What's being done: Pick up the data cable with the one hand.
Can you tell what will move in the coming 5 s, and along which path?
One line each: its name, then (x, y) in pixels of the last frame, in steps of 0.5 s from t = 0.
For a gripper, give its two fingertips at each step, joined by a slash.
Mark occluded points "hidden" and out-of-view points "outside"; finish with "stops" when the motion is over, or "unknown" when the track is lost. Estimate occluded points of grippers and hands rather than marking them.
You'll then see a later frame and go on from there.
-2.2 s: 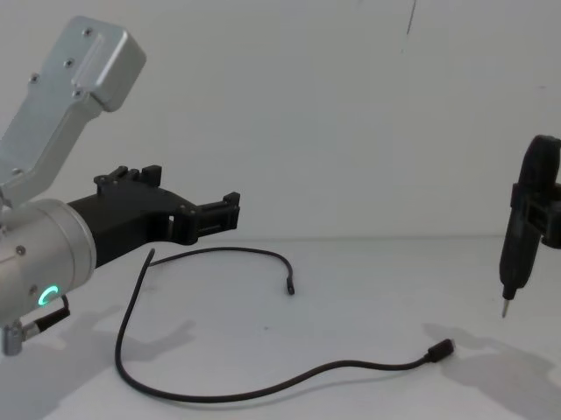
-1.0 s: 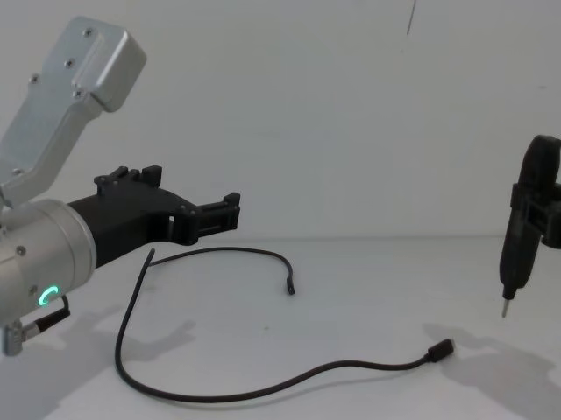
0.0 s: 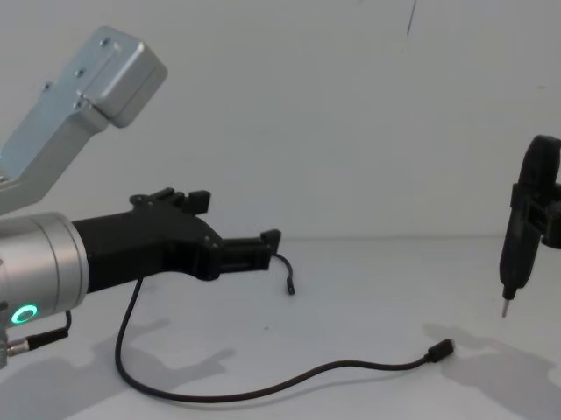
black data cable: (238, 334) (238, 334) (238, 334) (238, 334) (238, 334) (238, 334) (238, 334) (238, 334) (238, 334) (239, 329) (253, 318)
black voltage tester pen: (529, 219) (529, 219) (529, 219) (529, 219) (529, 219) (529, 219) (529, 219) (529, 219) (529, 219) (531, 212) (543, 176)
left gripper: (205, 200)/(275, 239) (247, 232)/(310, 282) (292, 278)/(350, 333) (316, 311)/(376, 363) (328, 331)/(393, 376) (323, 330)/(385, 379) (318, 330)/(377, 382) (314, 331)/(369, 384) (313, 335)/(360, 380) (325, 339)/(352, 364) (346, 323)/(364, 340)

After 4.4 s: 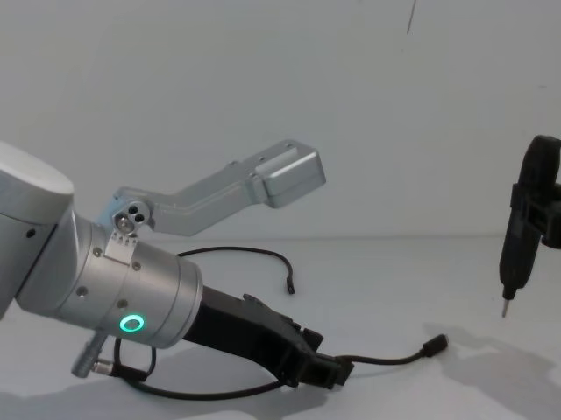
black data cable: (237, 332) (250, 320) (264, 309) (278, 291) (288, 270) (292, 260) stops
black voltage tester pen: (529, 219) (540, 183) (552, 147) (559, 125) hidden hidden (550, 48) (538, 59) (544, 68) (550, 76) (550, 77)
left gripper: (321, 342)/(350, 369) (342, 326)/(362, 345) (363, 310)/(374, 321) (380, 281)/(387, 287) (389, 243)/(396, 250) (392, 225)/(399, 232) (393, 219)/(400, 226) stops

